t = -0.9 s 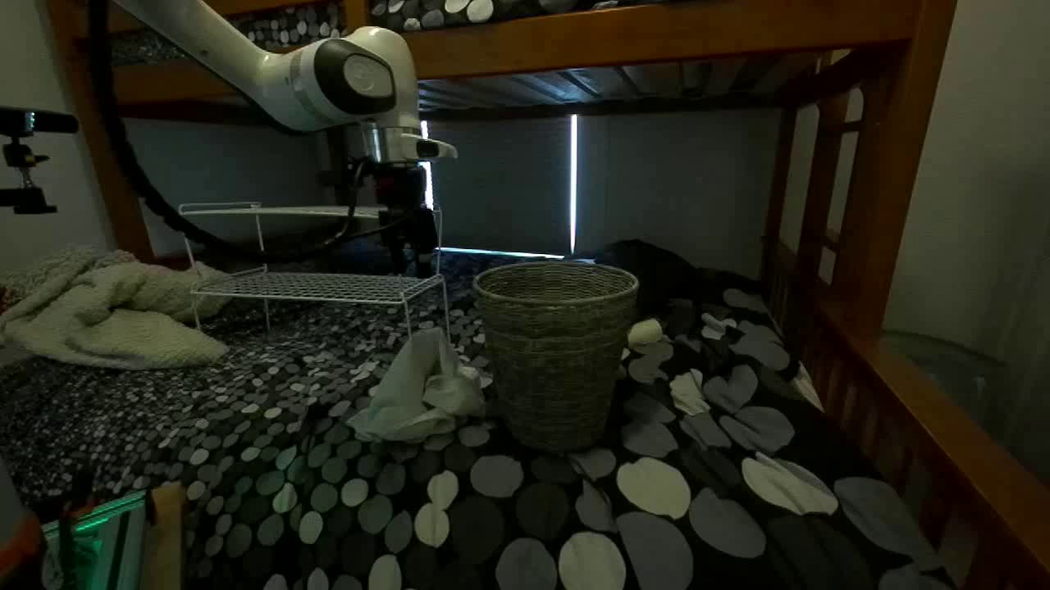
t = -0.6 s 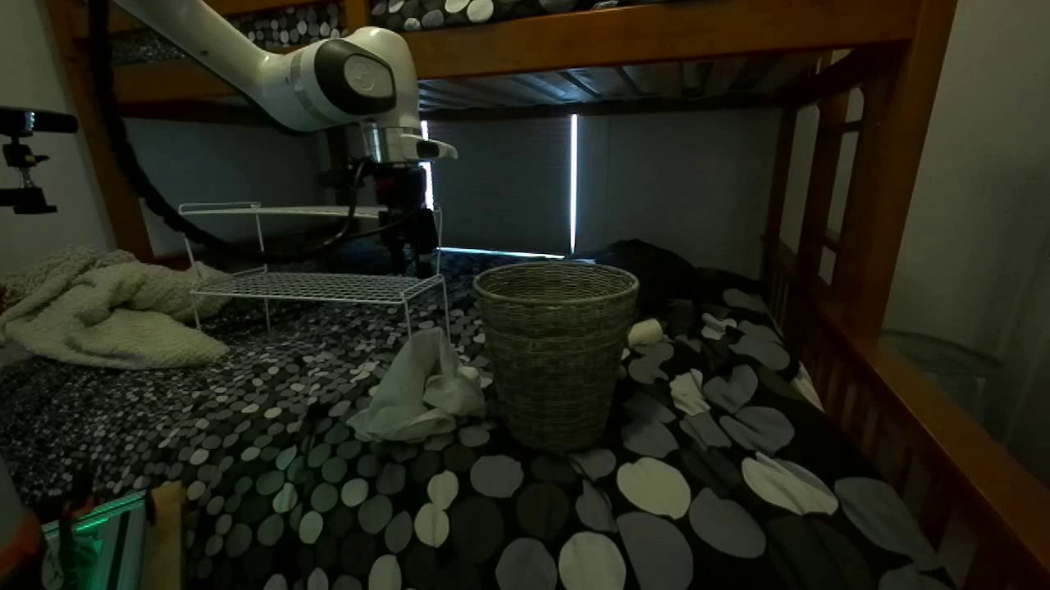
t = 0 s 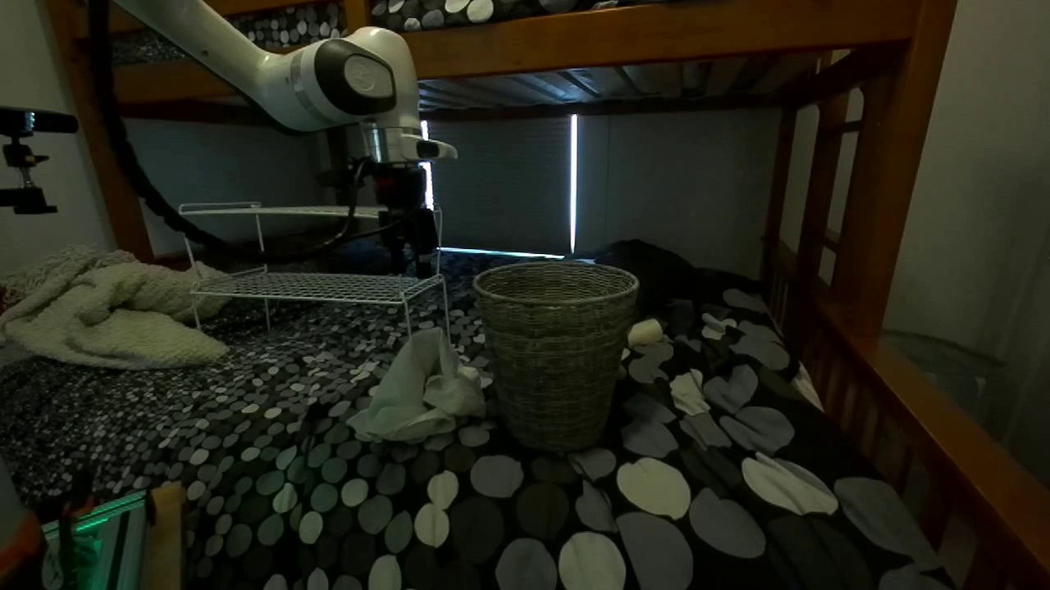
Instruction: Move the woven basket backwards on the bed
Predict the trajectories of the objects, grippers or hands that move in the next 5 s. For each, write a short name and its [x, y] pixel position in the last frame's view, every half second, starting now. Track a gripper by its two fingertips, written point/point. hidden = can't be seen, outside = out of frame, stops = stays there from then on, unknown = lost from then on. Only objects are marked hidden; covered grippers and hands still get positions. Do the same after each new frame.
woven basket: [556, 349] [556, 349] [556, 349] [556, 349] [556, 349] [556, 349] [556, 349] [584, 335] [614, 308] [621, 306] [636, 292]
gripper: [427, 278]/[403, 274] [458, 249]/[431, 250] [499, 225]/[466, 231] [511, 253]/[479, 255] [509, 284]/[477, 284] [511, 299]/[493, 298] [507, 301]/[504, 301] [530, 286]/[527, 287] [562, 258]/[559, 260] [559, 267]/[556, 269] [574, 263]/[571, 265]

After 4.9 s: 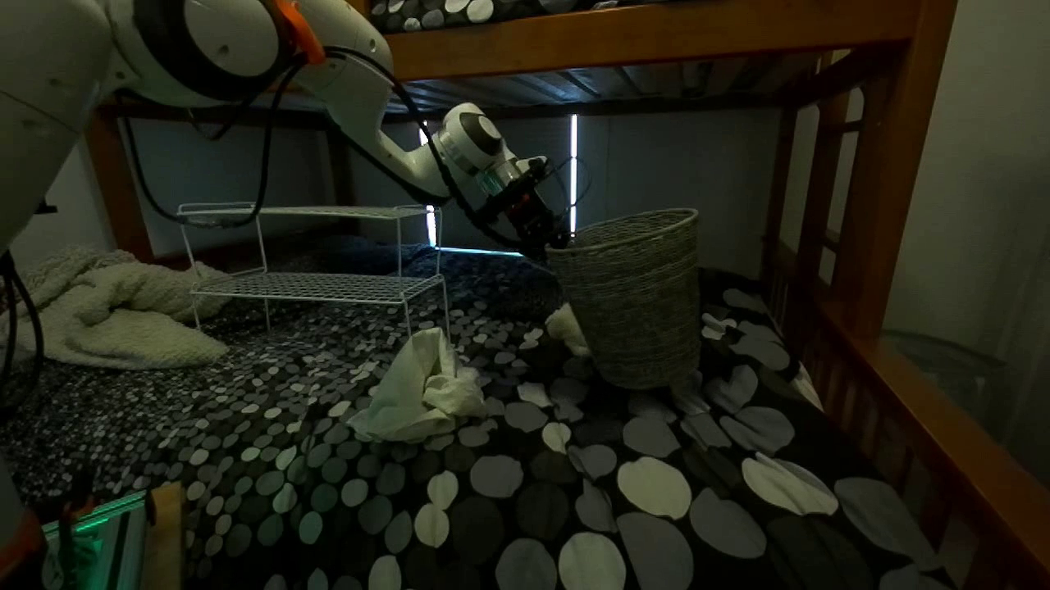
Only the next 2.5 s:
woven basket: [632, 295] [662, 273] [668, 293] [671, 308] stops
gripper: [570, 267]/[567, 269] [600, 253]/[597, 255] [612, 272]/[609, 274] [626, 270]/[610, 279] [601, 235]/[567, 251] [556, 230]/[522, 241]

